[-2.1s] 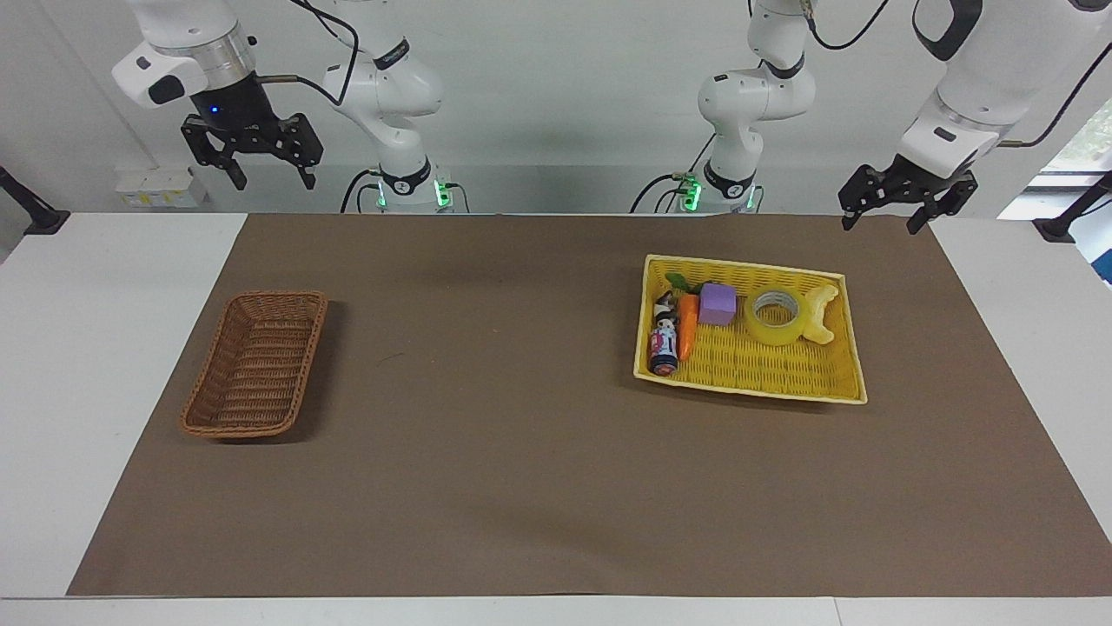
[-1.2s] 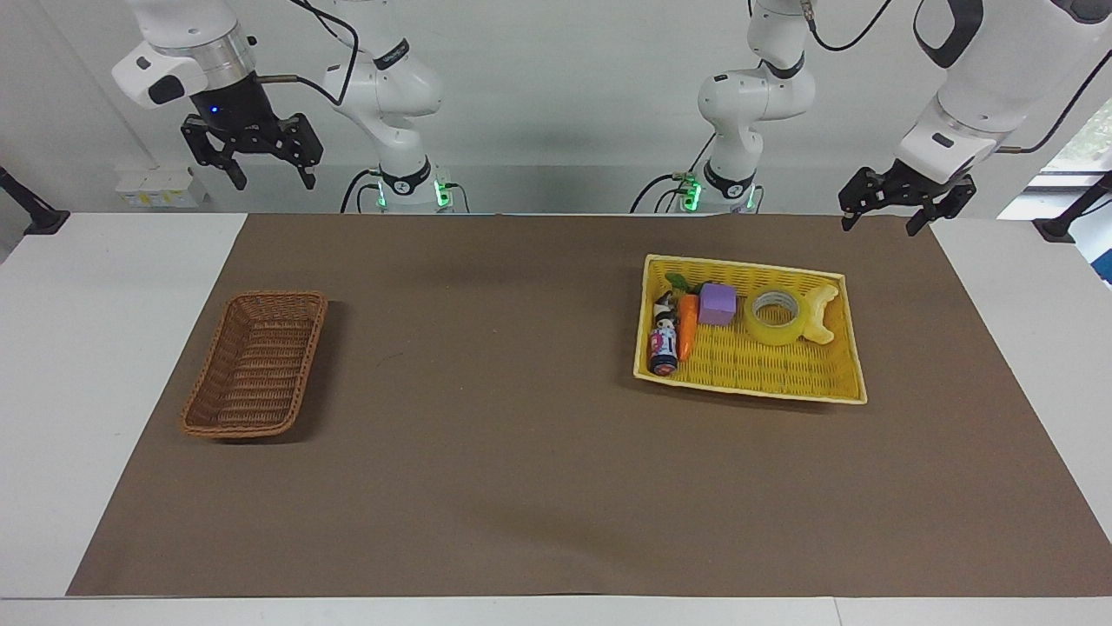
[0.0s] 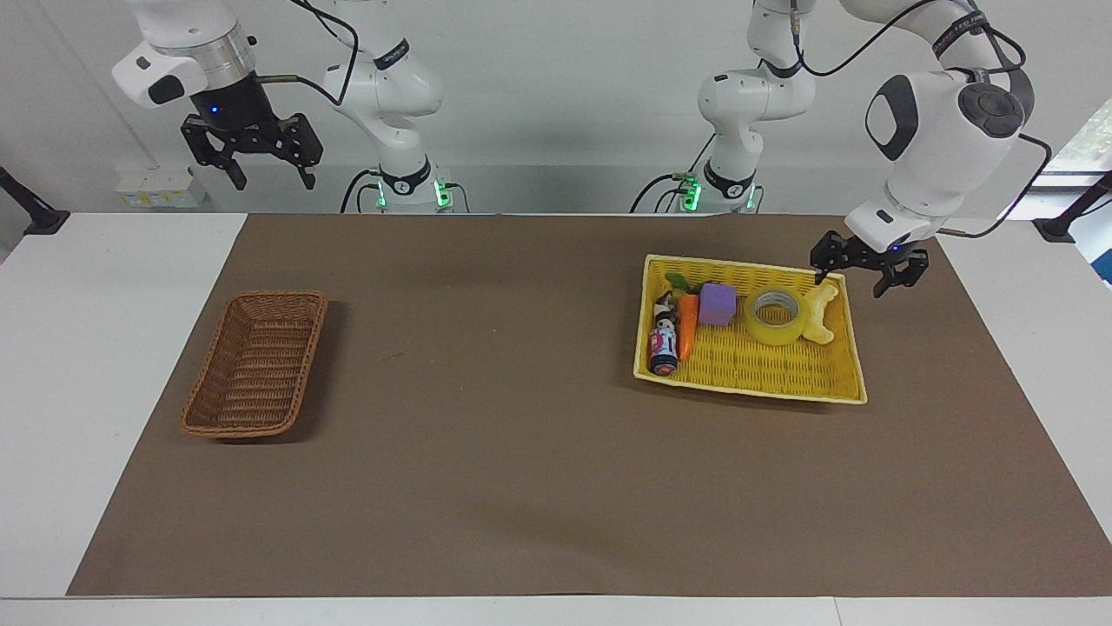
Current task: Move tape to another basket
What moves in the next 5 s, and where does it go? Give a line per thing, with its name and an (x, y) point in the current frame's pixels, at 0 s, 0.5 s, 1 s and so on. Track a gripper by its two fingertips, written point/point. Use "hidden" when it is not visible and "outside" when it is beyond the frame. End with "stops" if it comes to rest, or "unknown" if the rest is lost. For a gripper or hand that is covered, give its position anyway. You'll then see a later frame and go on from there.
yellow tape roll: (775, 317) (775, 317) (775, 317) (776, 314) (775, 312) (766, 313) (678, 291) (600, 264) (554, 243) stops
robot's left gripper: (820, 282)/(875, 293) (805, 300)/(856, 311) (782, 307)/(829, 319) (783, 311)/(805, 317) (813, 313)/(825, 316) (790, 315)/(803, 315) (688, 292)/(699, 292) (613, 270)/(623, 272) (569, 250)/(579, 253) stops

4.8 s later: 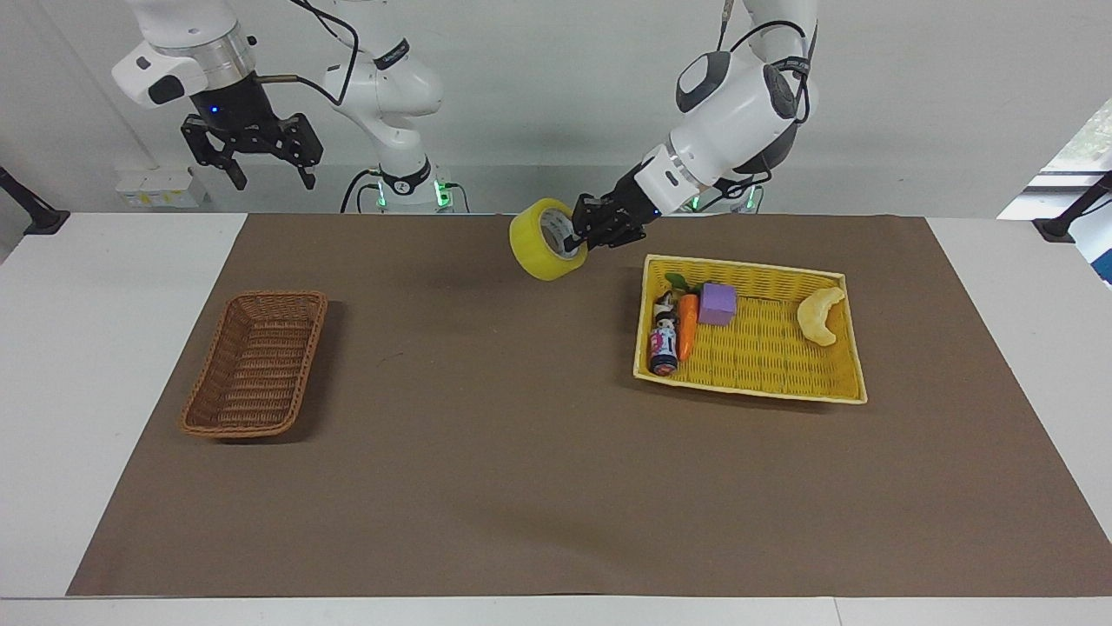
yellow tape roll: (549, 240) (549, 240) (549, 240) (549, 240) (548, 239) (543, 236) (526, 230) (515, 230) (507, 230) (495, 233) (443, 246)
robot's left gripper: (567, 248)/(576, 252) (566, 248)/(576, 252) (566, 248)/(576, 252) (566, 248)/(576, 252) (566, 248)/(576, 252) (562, 245)/(572, 249) (543, 238)/(553, 243) (532, 239)/(542, 244) (525, 238)/(535, 243) (518, 223)/(551, 241) (570, 244)/(613, 257)
robot's right gripper: (244, 184)/(309, 183) (244, 184)/(309, 183) (244, 184)/(309, 183) (244, 184)/(309, 183) (247, 181)/(312, 180) (350, 200)/(413, 189) (440, 232)/(498, 215) (459, 235)/(515, 217) (481, 235)/(505, 226) (483, 237)/(483, 237) (439, 250)/(439, 250)

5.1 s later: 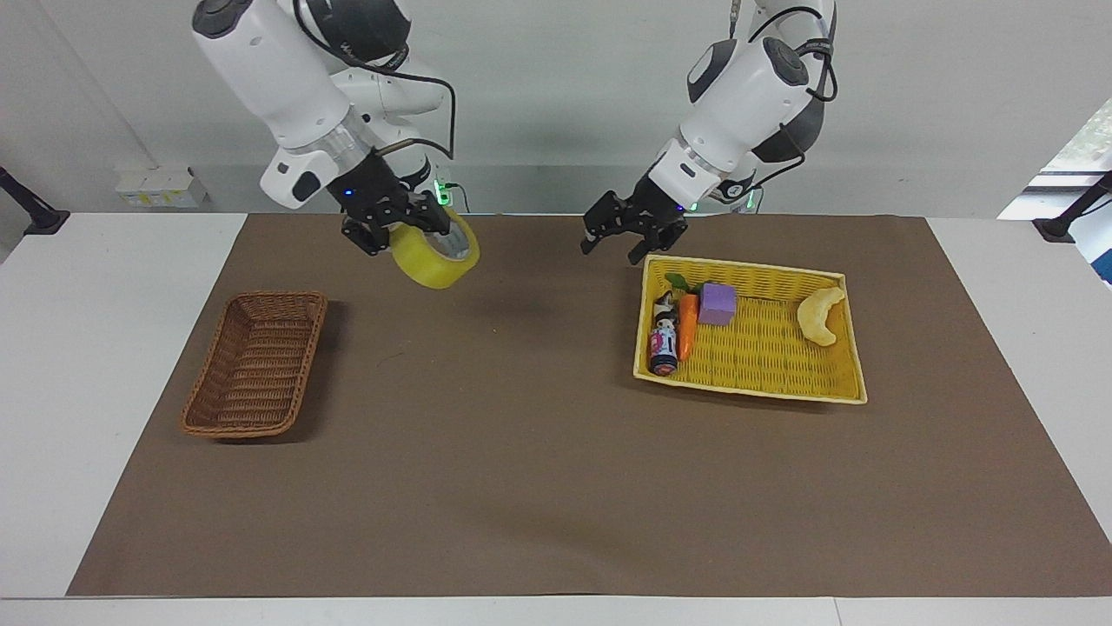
yellow tape roll: (434, 249) (322, 277) (262, 319) (260, 348) (255, 348) (258, 352) (260, 357) (255, 361) stops
robot's left gripper: (584, 250)/(628, 261) (718, 296)/(765, 297) (812, 280)/(866, 278) (831, 275)/(887, 272) (827, 269)/(882, 266) (836, 270)/(891, 265) (848, 270)/(902, 264) (842, 267)/(898, 265) (852, 267)/(908, 264) stops
robot's right gripper: (423, 254)/(423, 254) (294, 278)/(294, 278) (244, 325)/(244, 325) (254, 356)/(254, 356) (246, 355)/(246, 355) (252, 358)/(253, 358) (238, 361)/(270, 352) (198, 362)/(244, 350) (207, 354)/(262, 347) (267, 318)/(325, 321) (296, 244)/(353, 254)

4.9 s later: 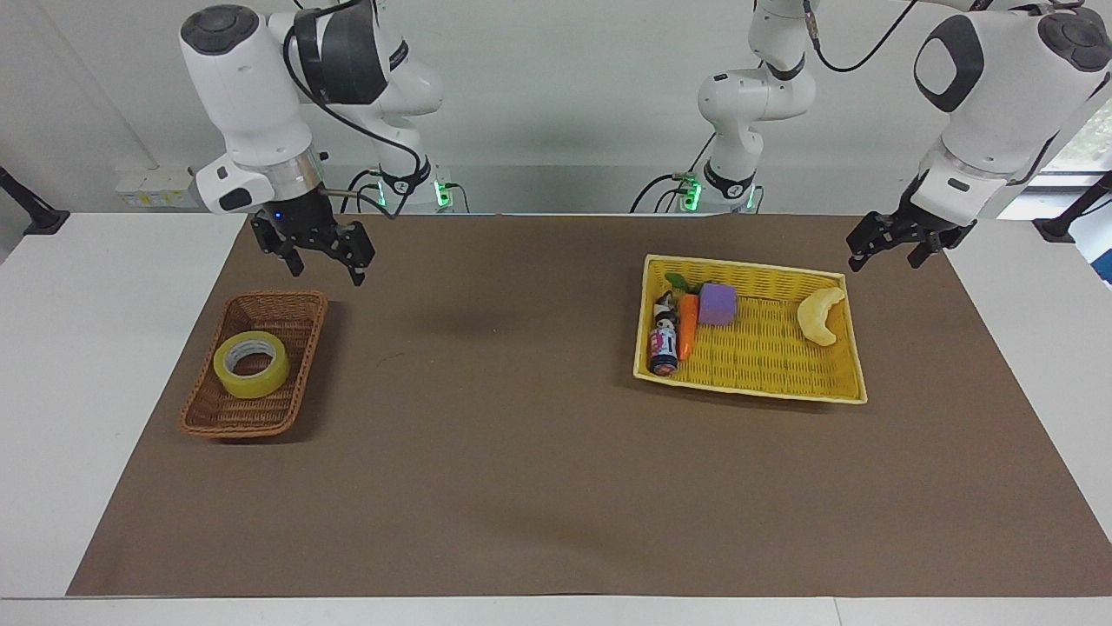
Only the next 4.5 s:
robot's right gripper: (302, 273)/(359, 282) (271, 197)/(329, 208) (267, 199)/(322, 211) (250, 201)/(308, 209) (246, 202)/(305, 209) (248, 204)/(307, 210) (241, 205)/(299, 211) (237, 204)/(295, 211) (246, 196)/(305, 202) (244, 187)/(304, 193)

